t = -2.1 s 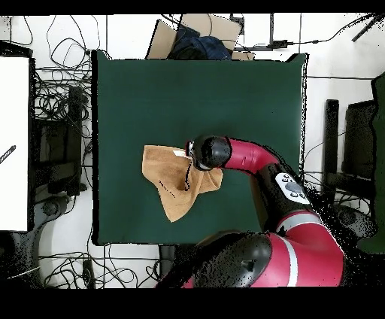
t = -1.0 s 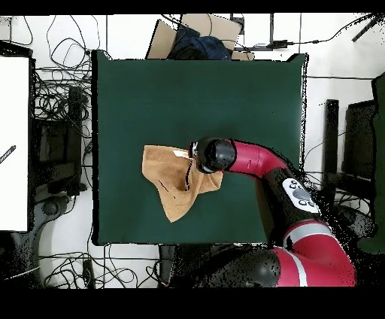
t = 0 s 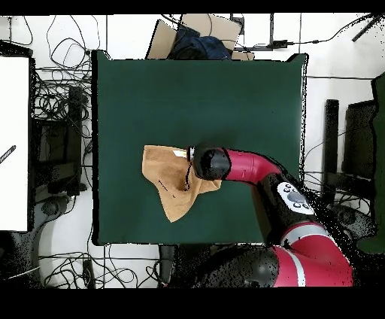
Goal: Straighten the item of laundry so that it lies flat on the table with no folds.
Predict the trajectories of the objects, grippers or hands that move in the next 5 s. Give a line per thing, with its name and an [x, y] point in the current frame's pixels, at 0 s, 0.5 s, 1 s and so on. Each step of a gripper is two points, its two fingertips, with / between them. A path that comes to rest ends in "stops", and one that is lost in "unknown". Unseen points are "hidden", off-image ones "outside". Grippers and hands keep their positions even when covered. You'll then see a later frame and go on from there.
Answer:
gripper: [194, 150]/[205, 149] [190, 153]/[201, 152] [194, 155]/[196, 155] [193, 155]/[193, 155] [190, 154]/[201, 154] [190, 154]/[201, 153] [189, 156]/[200, 155] [188, 158]/[199, 157] [194, 157]/[197, 157] stops

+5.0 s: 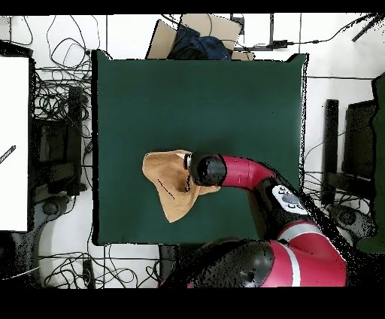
gripper: [196, 158]/[196, 158] [199, 167]/[199, 167] [199, 171]/[200, 171] [191, 169]/[201, 169] [196, 169]/[196, 169] stops

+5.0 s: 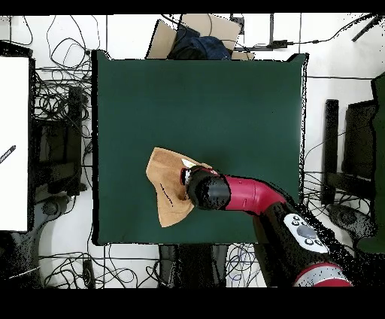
gripper: [194, 171]/[194, 171] [187, 178]/[187, 178] [183, 183]/[183, 183] [178, 185]/[187, 185] [177, 184]/[188, 184] [181, 175]/[193, 175] [187, 169]/[199, 168] [196, 170]/[208, 170] [195, 175]/[206, 175] [189, 179]/[200, 179] [190, 180]/[201, 179]

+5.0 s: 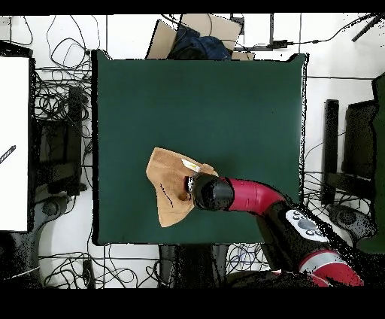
gripper: [190, 180]/[201, 179] [193, 178]/[204, 178] [193, 178]/[204, 178] [191, 178]/[202, 177] [191, 177]/[201, 177] [191, 177]/[201, 177] [191, 177]/[201, 177] [198, 177]/[198, 177] [198, 177]/[198, 177] [205, 171]/[205, 171] [207, 168]/[207, 168]

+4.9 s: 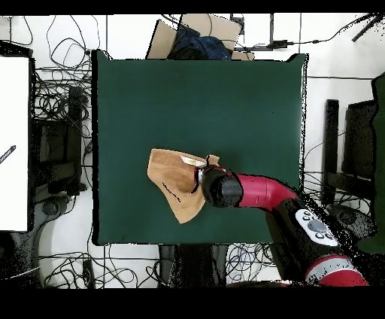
tan towel: [185, 181] [187, 178] [187, 177] [190, 178] [192, 180] [192, 180] [191, 181] [189, 184] [188, 186] stops
gripper: [207, 169]/[207, 169] [207, 164]/[207, 164] [207, 161]/[207, 161] [217, 169]/[217, 169] [227, 180]/[227, 180] [226, 179]/[226, 179] [217, 179]/[218, 179] [208, 190]/[208, 190] [202, 196]/[209, 195] [200, 193]/[212, 192] [199, 196]/[211, 195]

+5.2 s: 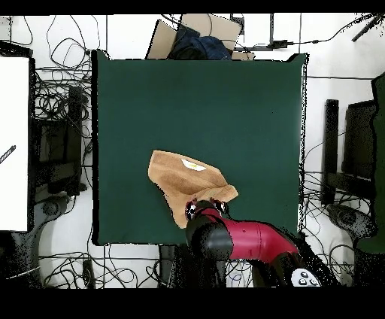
gripper: [197, 199]/[209, 198] [188, 196]/[201, 195] [183, 193]/[196, 192] [188, 180]/[201, 180] [187, 181]/[199, 180] [193, 195]/[204, 194] [201, 224]/[212, 223] [195, 240]/[205, 240] [191, 240]/[202, 239] [201, 240]/[212, 240] [207, 257]/[219, 257]

